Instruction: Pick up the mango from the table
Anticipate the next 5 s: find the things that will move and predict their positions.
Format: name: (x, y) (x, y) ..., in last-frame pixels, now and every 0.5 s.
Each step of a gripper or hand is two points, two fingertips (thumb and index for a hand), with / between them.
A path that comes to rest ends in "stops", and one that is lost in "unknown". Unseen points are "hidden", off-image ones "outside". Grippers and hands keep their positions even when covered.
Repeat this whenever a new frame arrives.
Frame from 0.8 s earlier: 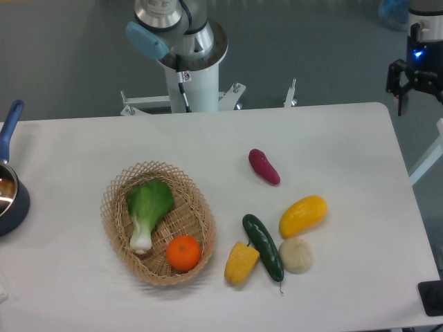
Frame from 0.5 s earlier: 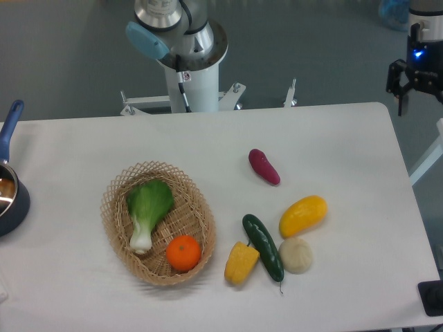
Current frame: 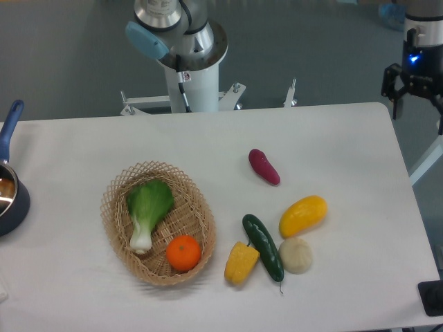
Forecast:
wicker basket: (159, 223) (159, 223) (145, 216) (136, 213) (131, 212) stops
green bok choy: (148, 212) (148, 212) (142, 201) (135, 198) (132, 196) stops
orange fruit: (183, 253) (183, 253) (158, 251) (144, 250) (136, 249) stops
human hand: outside (162, 331)/(172, 310) (120, 304)/(134, 275) outside outside outside outside outside outside outside outside
gripper: (442, 131)/(400, 117) (421, 143)/(380, 131) (392, 157)/(353, 144) (369, 182)/(333, 165) (347, 203)/(315, 182) (336, 213)/(305, 192) (327, 218)/(298, 195) (319, 220)/(292, 196) (318, 223)/(292, 199) (311, 221)/(297, 207) (321, 218)/(311, 210)

